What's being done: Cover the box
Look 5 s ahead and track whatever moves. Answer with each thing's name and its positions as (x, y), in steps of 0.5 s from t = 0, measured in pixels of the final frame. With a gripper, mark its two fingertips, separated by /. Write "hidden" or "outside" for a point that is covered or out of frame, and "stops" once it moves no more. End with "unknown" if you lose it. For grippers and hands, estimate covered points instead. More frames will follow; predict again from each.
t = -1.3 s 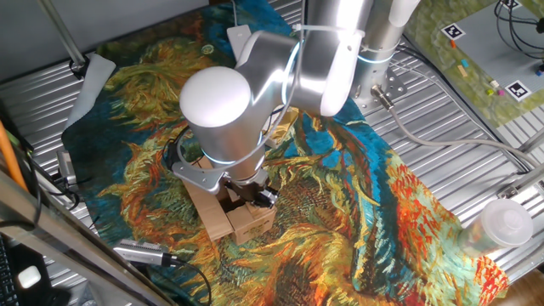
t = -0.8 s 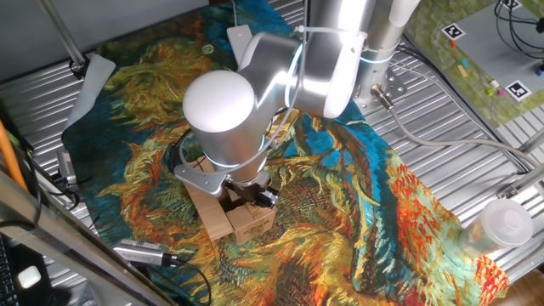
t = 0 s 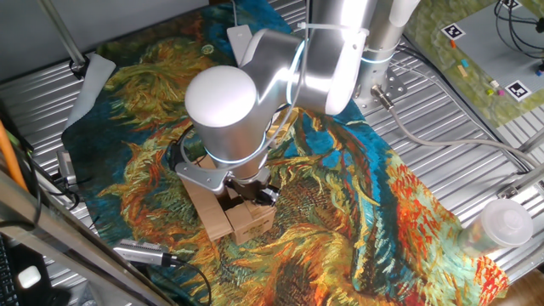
gripper: (257, 202)/(257, 202) (257, 202)/(257, 202) (257, 202)/(257, 202) (257, 202)/(257, 202) (257, 202)/(257, 202) (257, 201)/(257, 201) (257, 202)/(257, 202) (257, 202)/(257, 202) (257, 202)/(257, 202) (257, 200)/(257, 200) (225, 208)/(225, 208)

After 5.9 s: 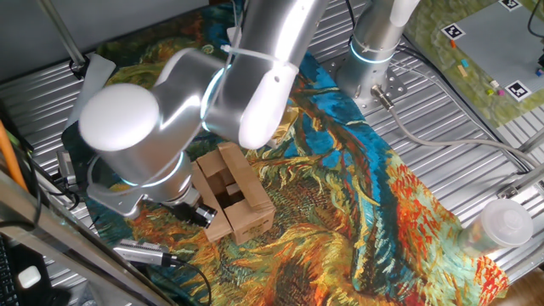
gripper: (198, 220)/(198, 220) (193, 224)/(193, 224) (192, 225)/(192, 225) (200, 220)/(200, 220) (214, 212)/(214, 212) (223, 209)/(223, 209) (233, 206)/(233, 206) (240, 203)/(239, 203) (244, 205)/(234, 203) (250, 205)/(228, 202) (253, 204)/(231, 202)

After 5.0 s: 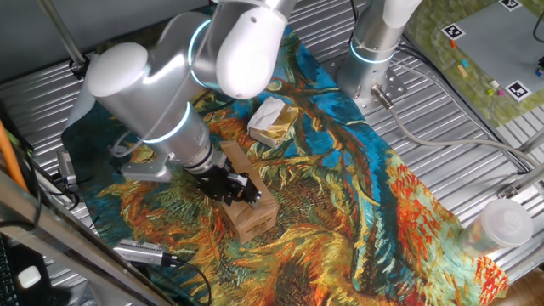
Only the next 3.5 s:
gripper: (256, 203)/(234, 202) (262, 201)/(239, 201) (258, 202)/(240, 201) (249, 204)/(241, 203) stops

